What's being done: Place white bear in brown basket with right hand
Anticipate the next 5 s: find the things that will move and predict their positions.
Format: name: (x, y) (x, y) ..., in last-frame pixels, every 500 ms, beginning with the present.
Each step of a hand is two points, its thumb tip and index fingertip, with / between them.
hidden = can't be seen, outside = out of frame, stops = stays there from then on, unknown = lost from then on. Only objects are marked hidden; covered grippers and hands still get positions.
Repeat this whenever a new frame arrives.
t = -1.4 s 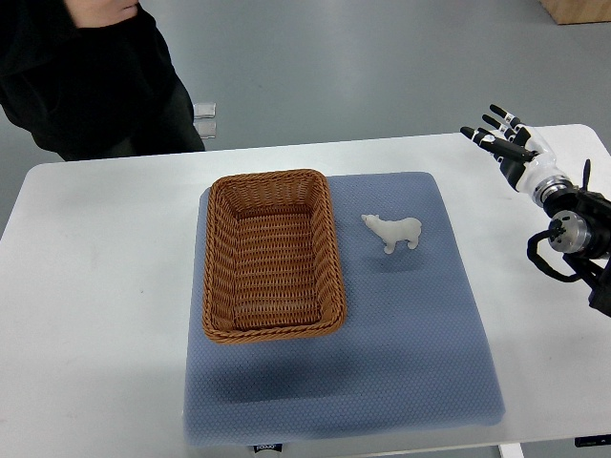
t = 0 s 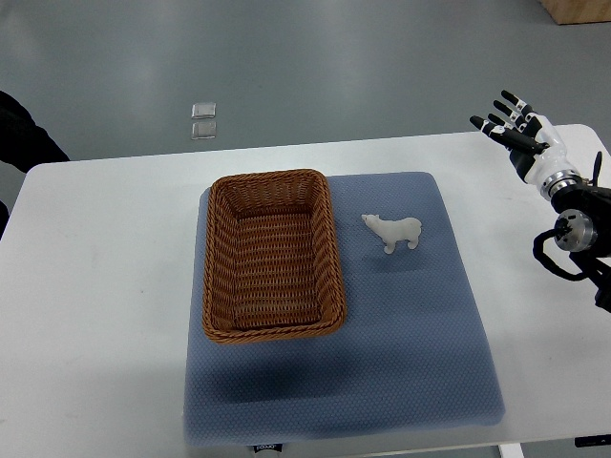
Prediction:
white toy bear: (393, 232) (393, 232) (393, 232) (393, 232) (393, 232) (393, 232) (394, 233) (395, 234) (398, 235) (362, 234) (314, 234)
white and black robot hand: (472, 119)/(503, 93) (466, 122)/(496, 93) (460, 125)/(487, 93) (436, 152)/(451, 107) (417, 197)/(407, 136) (418, 238)/(388, 183) (416, 253)/(382, 206) (412, 251)/(385, 215) (411, 247)/(391, 220) (375, 241)/(353, 220) (329, 237)/(301, 221)

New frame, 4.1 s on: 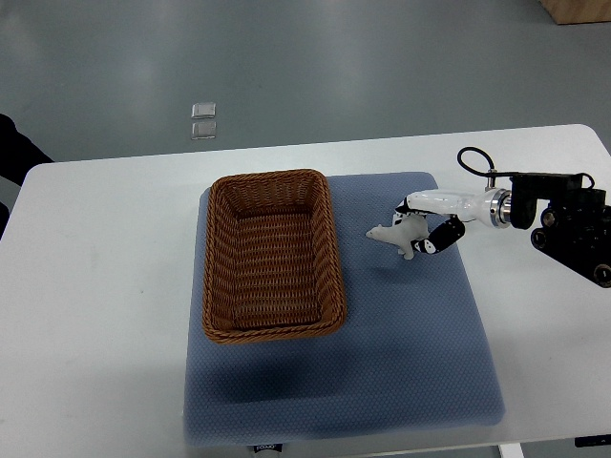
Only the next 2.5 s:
white toy bear: (400, 235) (352, 234) (304, 234) (275, 239) (275, 252) (275, 260)
white and black robot hand: (412, 244)/(394, 219) (366, 240)/(342, 220) (319, 236)/(290, 221) (310, 215)/(284, 192) (356, 168)/(346, 117) (384, 139)/(384, 72)

